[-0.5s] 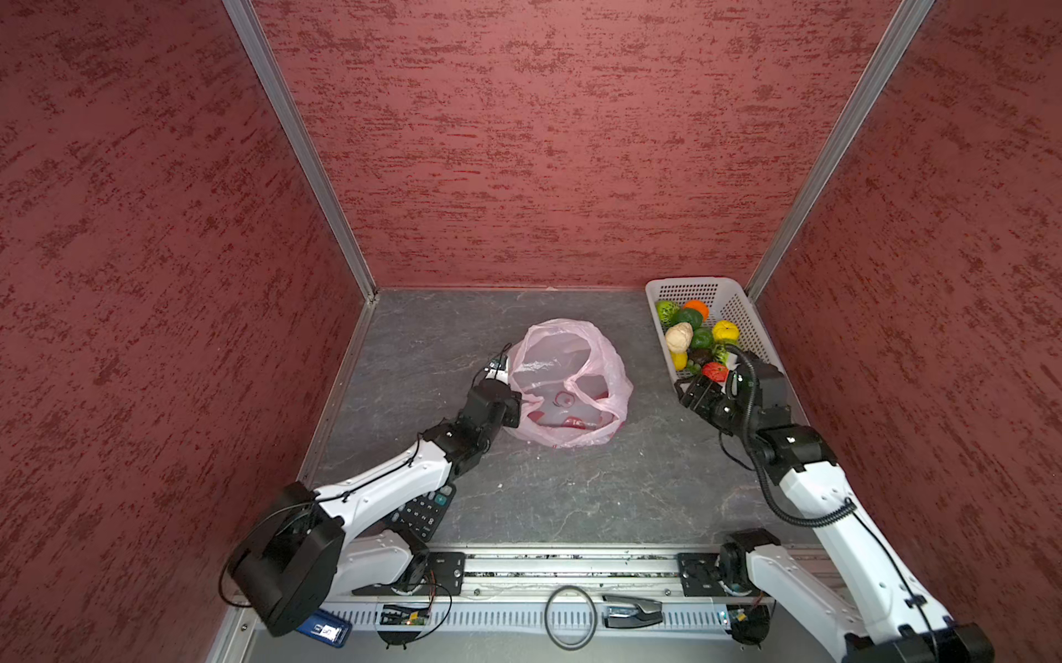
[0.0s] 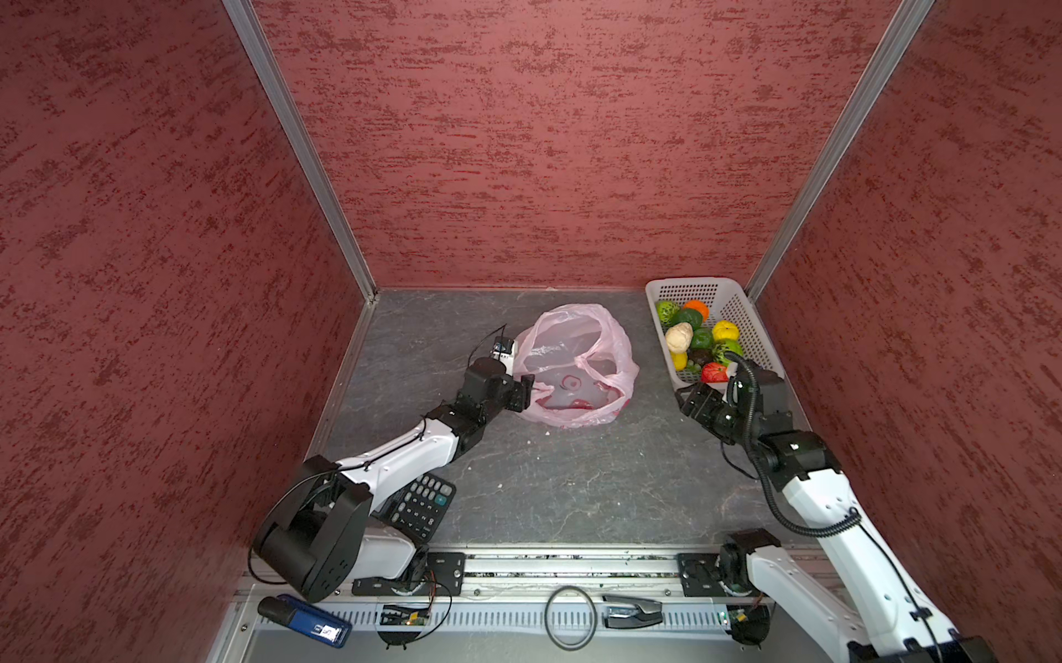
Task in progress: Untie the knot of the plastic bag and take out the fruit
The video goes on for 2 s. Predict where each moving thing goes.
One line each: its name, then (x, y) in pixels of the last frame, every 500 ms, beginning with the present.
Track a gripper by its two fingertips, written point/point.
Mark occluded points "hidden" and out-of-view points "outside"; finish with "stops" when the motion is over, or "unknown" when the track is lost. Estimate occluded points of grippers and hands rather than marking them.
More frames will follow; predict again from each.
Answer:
robot's left gripper: (508, 371)/(533, 377) (496, 381)/(535, 393) (446, 393)/(490, 398) (412, 383)/(454, 381) (416, 374)/(457, 374)
robot's right gripper: (676, 393)/(702, 410) (669, 389)/(704, 404) (670, 379)/(708, 384) (697, 367)/(736, 374) (698, 361)/(737, 366)

